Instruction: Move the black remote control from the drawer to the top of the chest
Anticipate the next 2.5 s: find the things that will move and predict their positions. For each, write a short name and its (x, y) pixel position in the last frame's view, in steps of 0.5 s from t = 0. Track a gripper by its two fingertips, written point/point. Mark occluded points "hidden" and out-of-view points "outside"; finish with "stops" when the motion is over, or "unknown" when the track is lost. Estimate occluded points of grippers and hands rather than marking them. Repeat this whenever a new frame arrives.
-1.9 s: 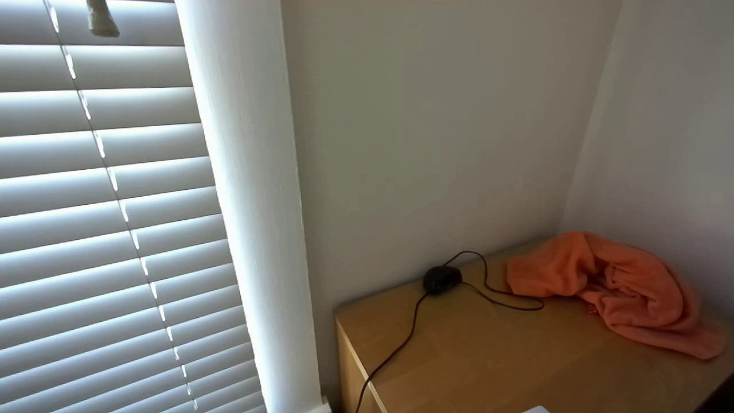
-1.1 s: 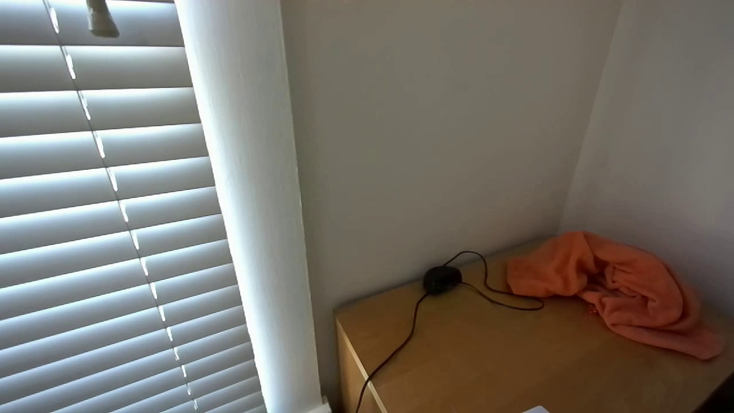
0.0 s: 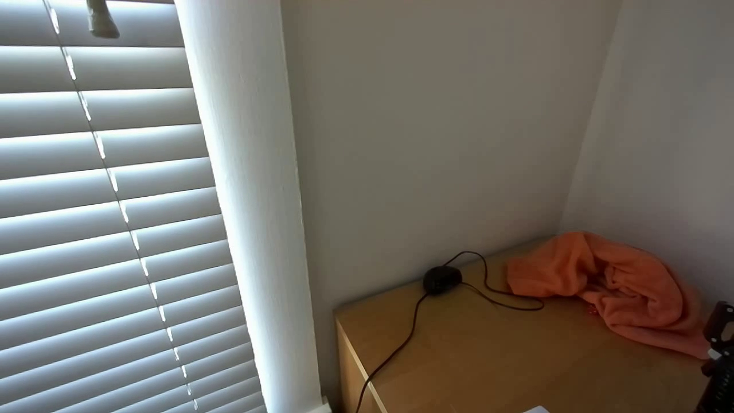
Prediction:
black remote control: (732, 389) (706, 368) (668, 377) (657, 406) (654, 402) (653, 400)
black robot gripper: (709, 369)/(733, 397) (681, 350)/(723, 380) (648, 360)/(689, 389) (642, 389)/(680, 412) (638, 389)/(675, 412) (636, 360)/(695, 409)

